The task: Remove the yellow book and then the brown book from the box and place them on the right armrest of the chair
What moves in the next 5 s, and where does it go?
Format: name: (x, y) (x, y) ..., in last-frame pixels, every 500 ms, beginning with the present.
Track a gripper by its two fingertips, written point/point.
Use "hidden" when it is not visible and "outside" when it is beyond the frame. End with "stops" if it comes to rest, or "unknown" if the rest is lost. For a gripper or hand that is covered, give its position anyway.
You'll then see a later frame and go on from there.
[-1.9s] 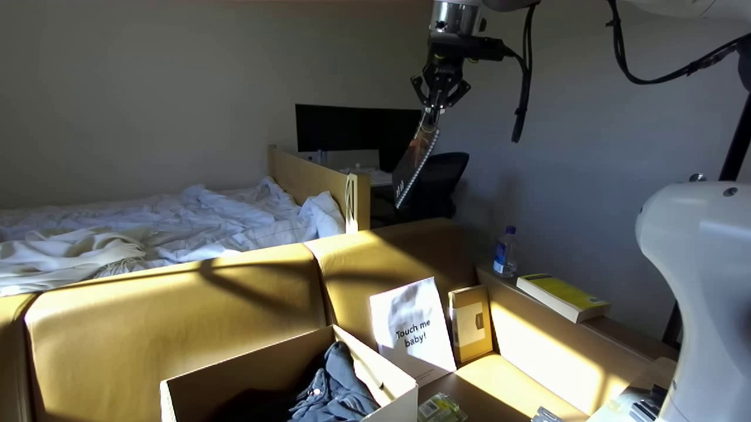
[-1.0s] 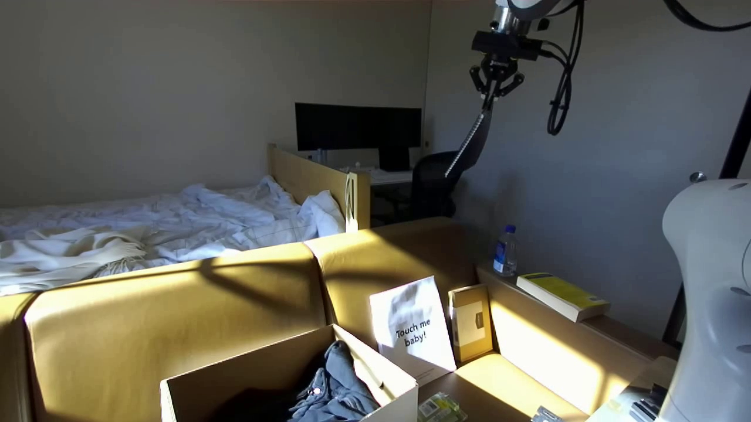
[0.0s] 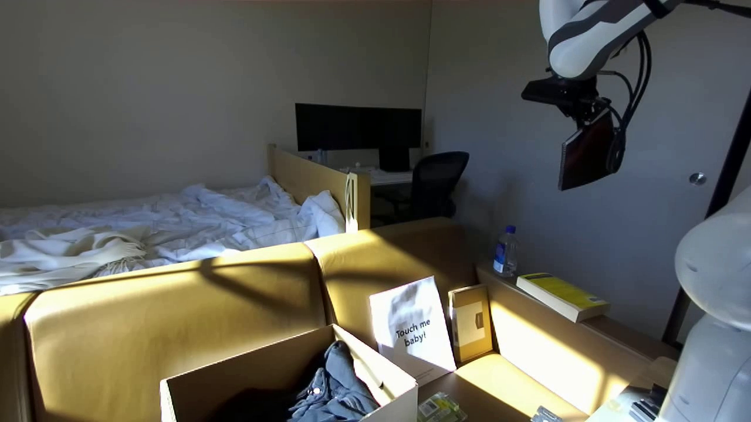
brown spiral-bound book: (588, 151) (614, 217) (598, 212) (578, 202) (573, 213) (580, 246) (583, 251) (579, 250) (562, 257) (566, 274) (568, 285)
gripper: (586, 130)/(583, 129) (602, 197)/(599, 196) (584, 204)/(582, 203) (559, 191)/(557, 190) (558, 201)/(556, 200) (561, 239)/(559, 238) (563, 239)/(561, 237) (558, 245)/(556, 243) (542, 256)/(540, 255) (563, 282)/(561, 280) (572, 295)/(570, 294)

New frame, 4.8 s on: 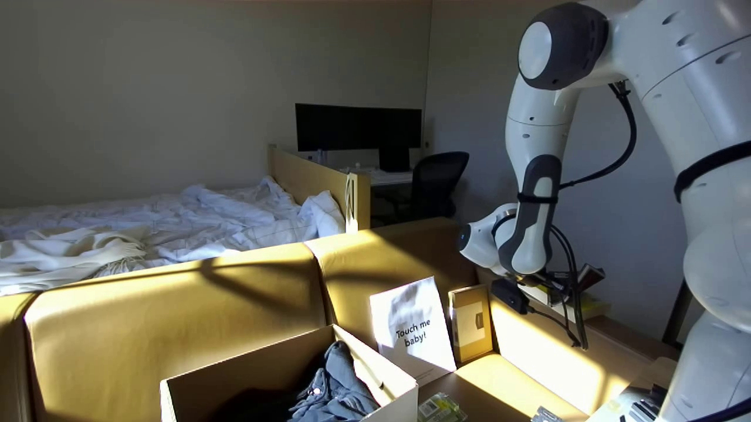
brown spiral-bound book: (571, 285) (564, 286) (557, 287) (553, 288) stops
gripper: (571, 293)/(569, 292) (568, 297)/(566, 296) (557, 296)/(555, 295) (561, 302)/(551, 296) (568, 304)/(548, 292) (571, 267)/(546, 256) (568, 211)/(535, 209) (556, 140)/(520, 146) (510, 149)/(478, 149) (506, 169)/(475, 171) (488, 240)/(458, 243)

